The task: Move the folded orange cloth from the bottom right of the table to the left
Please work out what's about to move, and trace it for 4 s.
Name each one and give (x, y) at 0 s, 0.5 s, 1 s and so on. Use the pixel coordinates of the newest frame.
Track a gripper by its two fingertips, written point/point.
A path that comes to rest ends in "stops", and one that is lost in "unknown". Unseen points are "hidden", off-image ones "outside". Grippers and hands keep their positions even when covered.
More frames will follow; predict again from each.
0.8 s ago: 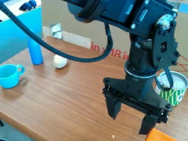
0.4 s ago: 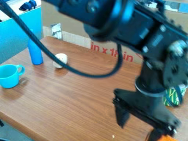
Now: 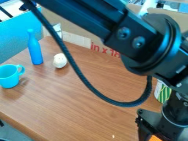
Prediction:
folded orange cloth: (169, 140) (169, 140) (169, 140) (161, 140) (126, 135) (91, 130) (82, 129) stops
black robot gripper: outside outside outside outside outside (85, 125)/(104, 135) (81, 113)/(101, 124) (76, 103)/(97, 114) (73, 100)/(95, 111)

